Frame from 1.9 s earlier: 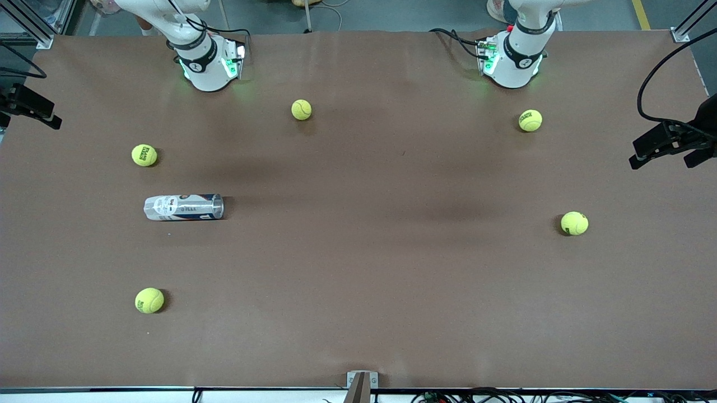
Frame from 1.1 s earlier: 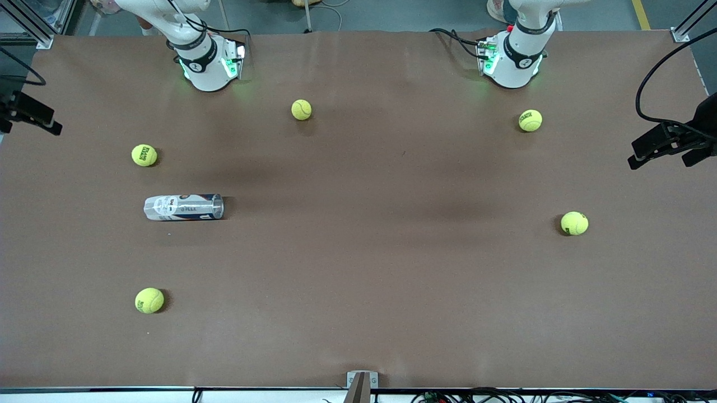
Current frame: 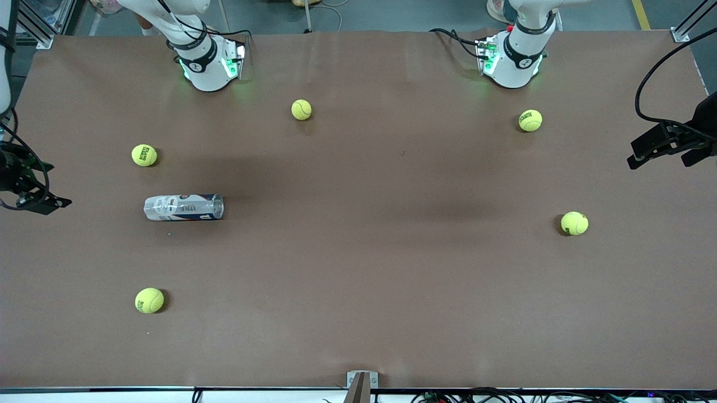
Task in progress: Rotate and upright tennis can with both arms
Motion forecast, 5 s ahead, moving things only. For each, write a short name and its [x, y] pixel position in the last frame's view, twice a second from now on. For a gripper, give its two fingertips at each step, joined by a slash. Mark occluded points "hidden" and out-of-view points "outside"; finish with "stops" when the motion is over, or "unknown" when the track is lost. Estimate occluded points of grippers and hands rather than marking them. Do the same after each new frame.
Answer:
clear tennis ball can: [184, 207] [184, 207] [184, 207] [184, 207] [189, 206] [209, 204] [228, 201] [287, 193] [349, 197] [393, 203] [399, 203]
robot's left gripper: [632, 165]/[682, 162] [632, 165]/[682, 162] [632, 165]/[682, 162] [632, 165]/[682, 162] [631, 165]/[682, 162] [631, 165]/[682, 162] [631, 165]/[682, 162] [631, 165]/[682, 162] [629, 165]/[679, 162] [565, 177]/[608, 176] [493, 191]/[526, 190]
robot's right gripper: [49, 170]/[66, 202] [106, 182]/[109, 218] [155, 194]/[152, 225] [165, 193]/[161, 222] [173, 193]/[170, 221] [182, 194]/[180, 216] [206, 189]/[206, 210] [277, 183]/[276, 205] [344, 189]/[343, 210] [384, 197]/[385, 215] [401, 196]/[403, 213]

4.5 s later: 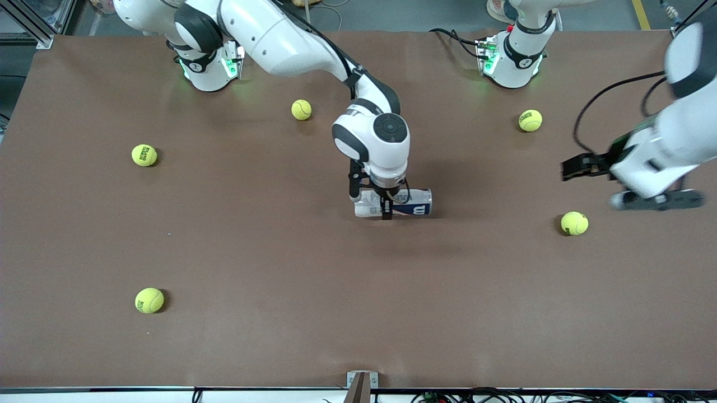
clear tennis ball can: [393, 203] [399, 203] [404, 204] [410, 205] [410, 205] [410, 205] [410, 206] [419, 206] [429, 206] [434, 205] [418, 192]
robot's left gripper: [567, 177]/[610, 176] [493, 191]/[527, 190] [471, 208]/[490, 202] [462, 198]/[468, 197] [456, 196]/[456, 199] [444, 203]/[443, 206] [434, 204]/[434, 206] [434, 208]/[434, 208] [448, 211]/[448, 211] [445, 210]/[446, 210] [416, 193]/[417, 193]
robot's right gripper: [384, 197]/[384, 215] [401, 196]/[403, 214] [401, 191]/[403, 215] [405, 188]/[406, 212] [407, 173]/[408, 200] [343, 195]/[356, 227] [236, 229]/[263, 253] [130, 225]/[166, 235] [66, 213]/[106, 216] [33, 201]/[77, 204] [25, 202]/[71, 205]

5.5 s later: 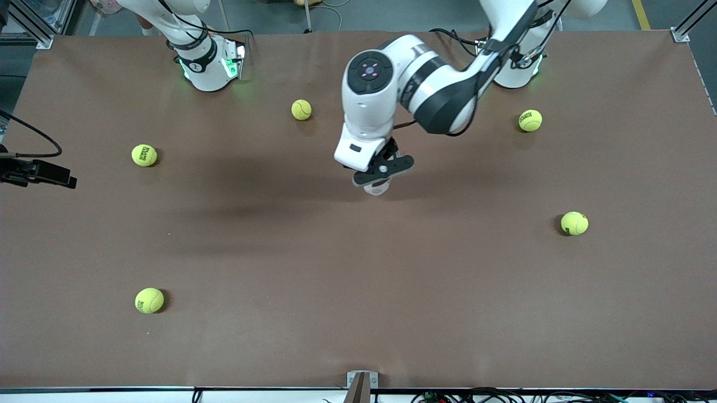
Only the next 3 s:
robot's left gripper: [367, 169]/[369, 169] [363, 177]/[364, 177] [360, 181]/[364, 179] [349, 183]/[367, 177] [360, 185]/[394, 170] [465, 201]/[505, 185] [581, 185]/[630, 179]
robot's right gripper: [29, 182]/[73, 183] [32, 166]/[77, 168] [24, 151]/[70, 153] [15, 134]/[63, 136] stops

